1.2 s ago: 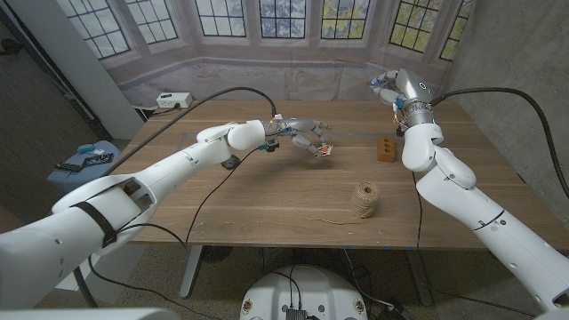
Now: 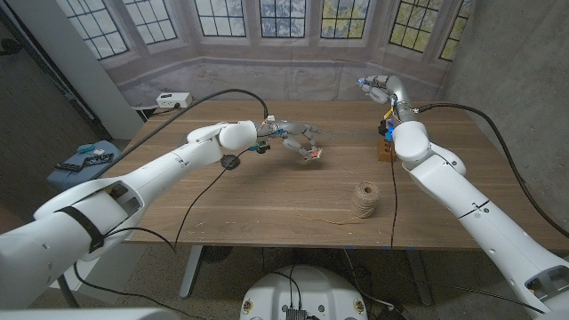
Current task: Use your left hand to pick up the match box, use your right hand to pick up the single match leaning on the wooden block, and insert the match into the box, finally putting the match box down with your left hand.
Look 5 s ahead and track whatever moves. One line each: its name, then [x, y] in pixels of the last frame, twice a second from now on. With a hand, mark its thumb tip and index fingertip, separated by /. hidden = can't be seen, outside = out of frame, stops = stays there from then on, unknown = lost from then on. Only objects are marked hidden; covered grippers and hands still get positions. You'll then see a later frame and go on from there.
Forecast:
small red and white match box: [314, 154] [311, 156] [307, 159] [303, 161] [298, 161] [293, 162] [290, 162] [287, 162] stops
left robot hand: [308, 156]/[315, 148] [305, 158]/[312, 150] [302, 160]/[309, 153] [297, 162]/[304, 155] [293, 163]/[299, 155] [288, 163]/[295, 155] [285, 163]/[292, 156] [281, 163]/[289, 157] stops
right robot hand: [364, 88]/[359, 82] [362, 90]/[357, 84] [360, 92]/[355, 86] [358, 94]/[353, 87] [357, 95]/[352, 89] [355, 96]/[351, 90] stops

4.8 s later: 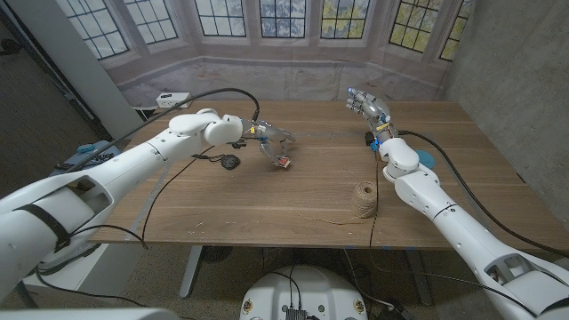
left robot hand: [277, 163]/[285, 156] [278, 161]/[286, 156] [279, 159]/[287, 155] [279, 158]/[287, 154] [280, 157]/[288, 153] [282, 154]/[288, 148] [280, 151]/[285, 143] [279, 147]/[283, 139] [278, 144]/[281, 134] [276, 133]/[280, 126] [276, 126]/[279, 120]
right robot hand: [354, 99]/[349, 91] [356, 100]/[351, 91] [356, 101]/[351, 92] [356, 101]/[351, 92] [355, 101]/[351, 92] [354, 101]/[350, 92] [352, 103]/[347, 94] [349, 104]/[344, 95] [347, 107]/[342, 98] [344, 108]/[339, 99] [341, 111]/[336, 102]

